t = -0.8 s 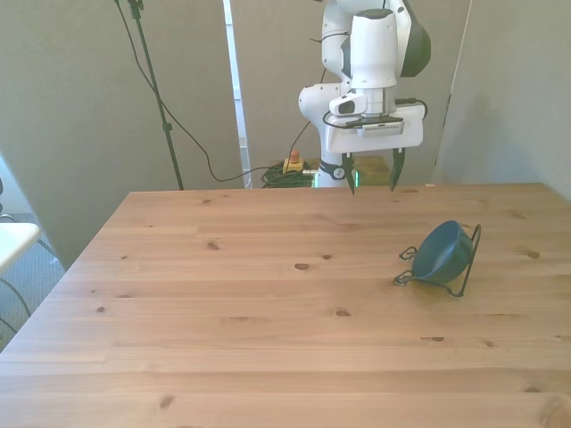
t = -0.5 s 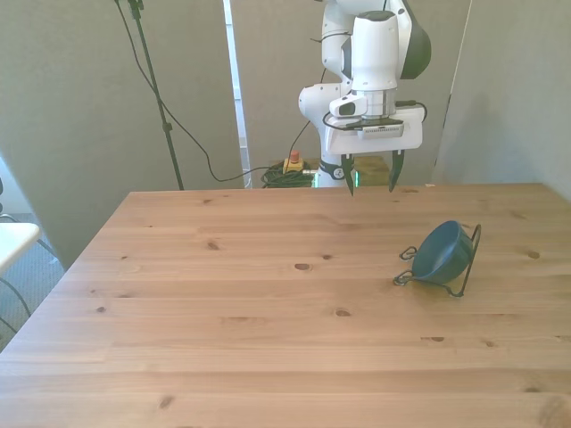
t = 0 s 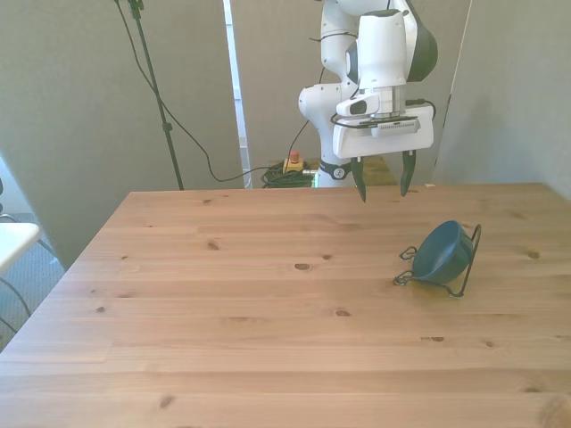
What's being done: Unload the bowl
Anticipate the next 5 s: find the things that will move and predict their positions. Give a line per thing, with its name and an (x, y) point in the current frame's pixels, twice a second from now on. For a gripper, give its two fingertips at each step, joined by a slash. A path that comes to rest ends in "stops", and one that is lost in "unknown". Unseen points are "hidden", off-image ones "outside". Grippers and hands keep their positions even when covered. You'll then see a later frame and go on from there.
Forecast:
blue bowl: (443, 253) (443, 253) (443, 253) (443, 253) (443, 253) (443, 254) (442, 249) (424, 223) (384, 204) (347, 212) (343, 217)
gripper: (365, 196)/(401, 191) (395, 215)/(430, 207) (430, 236)/(463, 226) (436, 237)/(467, 227) (444, 234)/(466, 226) (445, 234)/(456, 229) (450, 225)/(450, 225) (450, 197)/(450, 197) (404, 184)/(404, 184) (366, 209)/(366, 209) (369, 211)/(369, 211)

